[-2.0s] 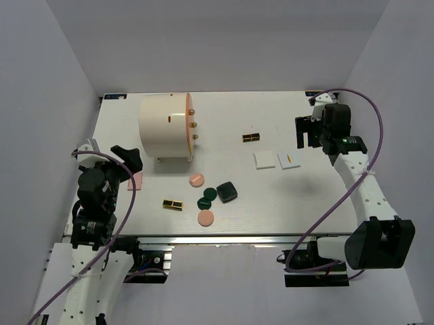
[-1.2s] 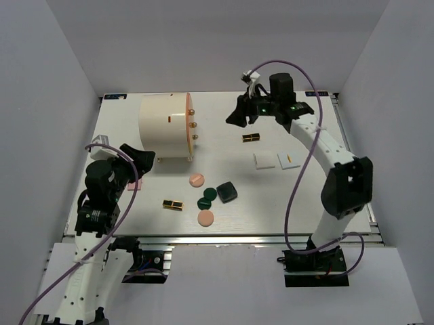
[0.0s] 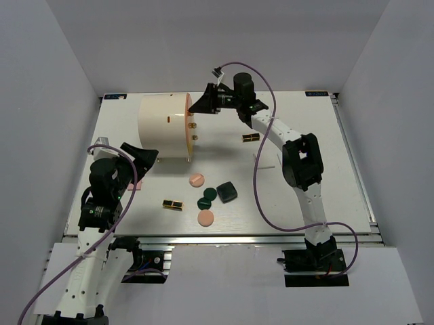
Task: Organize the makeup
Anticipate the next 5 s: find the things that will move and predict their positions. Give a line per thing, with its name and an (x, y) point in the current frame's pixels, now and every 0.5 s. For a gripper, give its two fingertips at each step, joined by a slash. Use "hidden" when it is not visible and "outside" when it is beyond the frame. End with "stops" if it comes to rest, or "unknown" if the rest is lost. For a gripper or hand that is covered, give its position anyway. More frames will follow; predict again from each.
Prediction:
orange drawer: (178, 117) (178, 118) (179, 118) (193, 118) stops
black and gold lipstick: (173, 205) (173, 205) (173, 205) (173, 205) (173, 205) (173, 205) (173, 205) (174, 191) (174, 144) hidden (197, 112)
robot's left gripper: (145, 162)/(156, 151) (146, 164)/(157, 152) (150, 169)/(160, 157) (153, 183)/(163, 168) (156, 202)/(165, 187) (160, 219)/(170, 205) (166, 211)/(174, 197) (169, 201)/(172, 197) (170, 140)/(175, 138) (190, 94)/(195, 94) (186, 100)/(203, 101)
robot's right gripper: (189, 110)/(193, 110) (188, 112)/(192, 113) (191, 113)/(193, 113) (208, 113)/(210, 113) (211, 116)/(217, 116) (233, 118)/(244, 116) (246, 133)/(257, 128) (250, 134)/(262, 127) (264, 137)/(265, 135) (260, 142)/(269, 132) (259, 144)/(269, 129)

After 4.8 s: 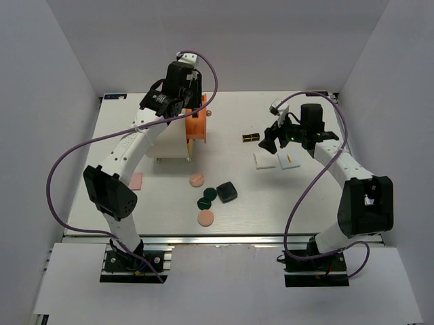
black and gold lipstick: (195, 110) (200, 115) stops
black and gold lipstick: (251, 137) (251, 137) (251, 137) (250, 136) (253, 145) (225, 119) (204, 106) (192, 118) (191, 123) stops
robot's left gripper: (188, 98)/(199, 99) (184, 98)/(202, 99) (158, 134)/(180, 129) (150, 157)/(170, 147) (159, 167)/(178, 158) (163, 173)/(180, 164) (160, 173)/(177, 164) (153, 160)/(171, 150) (153, 121)/(154, 120) (123, 126)/(133, 115) (136, 125)/(147, 114)
robot's right gripper: (259, 144)/(270, 131) (258, 137)/(264, 121) (253, 139)/(253, 122) (247, 140)/(245, 126) (250, 148)/(249, 143) (230, 119)/(232, 114) (193, 95)/(198, 94) (186, 102)/(205, 100) (199, 103)/(208, 97) (226, 106)/(226, 106) (207, 109)/(207, 109)

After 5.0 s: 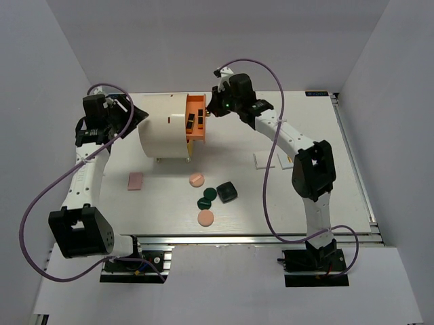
orange drawer: (195, 118) (183, 117) (178, 117) stops
yellow drawer: (178, 128) (178, 128) (178, 128) (178, 128) (178, 128) (178, 128) (178, 128) (194, 129) (200, 129) stops
robot's left gripper: (136, 125)/(147, 114) (140, 127)/(151, 117) (138, 127)/(149, 116) (135, 126)/(148, 114) (136, 126)/(149, 114) (137, 126)/(150, 114) (137, 127)/(150, 115) (137, 127)/(150, 115) (134, 123)/(148, 111) (117, 111)/(134, 98) (120, 138)/(139, 127)
robot's right gripper: (207, 109)/(207, 109) (189, 107)/(189, 107) (198, 114)/(205, 108) (203, 136)/(205, 123) (195, 134)/(197, 121) (192, 130)/(193, 120) (193, 129)/(193, 124) (208, 130)/(209, 126) (216, 139)/(219, 122) (224, 137)/(228, 118) (240, 155)/(244, 134)

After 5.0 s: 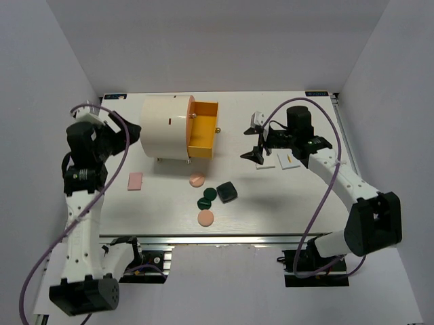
peach puff with ribbon: (197, 180) (197, 180) (197, 180) (197, 180) (198, 180) (199, 179) (197, 177) (199, 152) hidden hidden (198, 137)
robot's left gripper: (120, 138)/(139, 127) (160, 181)/(175, 174) (180, 194)/(193, 187) (188, 183)/(196, 176) (188, 184)/(196, 177) (194, 180)/(195, 179) (193, 183)/(193, 183) (190, 165)/(190, 165) (205, 122)/(205, 122) (193, 124)/(207, 124) (189, 121)/(196, 120)
robot's right gripper: (240, 155)/(244, 134) (248, 177)/(253, 158) (247, 169)/(256, 152) (247, 167)/(257, 151) (247, 167)/(257, 151) (247, 167)/(257, 150) (248, 174)/(256, 155) (249, 174)/(249, 172) (247, 176)/(249, 168) (242, 183)/(245, 166) (216, 196)/(215, 184)

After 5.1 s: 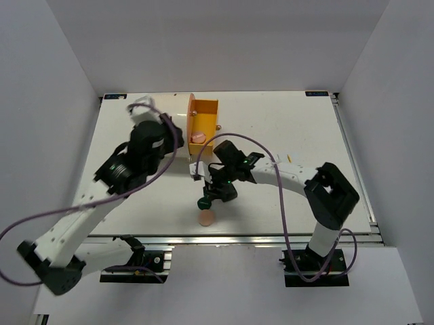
dark green round puff: (210, 194) (210, 194) (211, 193) (211, 192) (211, 192) (210, 191) (208, 184) (206, 138) (205, 127) (205, 142) (205, 142)
robot's left gripper: (166, 134)/(180, 129) (155, 173)/(169, 165) (173, 193)/(187, 185) (182, 201)/(195, 193) (180, 203)/(193, 195) (177, 207)/(191, 198) (179, 209)/(192, 201) (183, 206)/(197, 201) (188, 201)/(202, 196) (195, 198)/(205, 196) (203, 199)/(207, 198)
robot's right gripper: (208, 199)/(206, 187) (209, 197)/(209, 187) (209, 193)/(209, 193) (206, 174)/(206, 169) (212, 200)/(211, 182) (210, 196)/(209, 187) (209, 187)/(209, 186) (205, 139)/(206, 138) (201, 133)/(208, 120) (204, 127)/(215, 110) (227, 129)/(238, 112)

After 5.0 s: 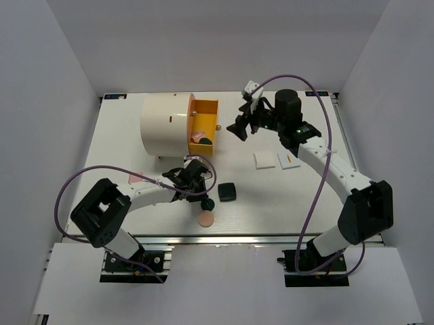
dark green puff with ribbon: (207, 204) (211, 203) (203, 191) (201, 137) (195, 135) (193, 139) stops
plain peach round puff: (206, 219) (206, 219) (204, 220) (204, 221) (204, 221) (204, 220) (203, 212) (208, 180) (204, 117) (205, 141) (205, 141)
robot's left gripper: (202, 199)/(207, 198) (208, 198)/(208, 198) (198, 189)/(198, 189) (197, 124)/(197, 124) (188, 119)/(201, 119) (184, 106)/(199, 105) (150, 142)/(168, 135) (151, 166)/(167, 156) (157, 162)/(173, 151) (155, 151)/(173, 140) (134, 117)/(141, 111)
robot's right gripper: (226, 127)/(238, 110) (233, 151)/(242, 132) (236, 168)/(242, 149) (241, 197)/(241, 176) (232, 211)/(229, 189) (210, 226)/(205, 211) (203, 218)/(203, 217) (207, 176)/(207, 176) (198, 117)/(198, 117) (196, 128)/(204, 119) (224, 110)/(224, 110)

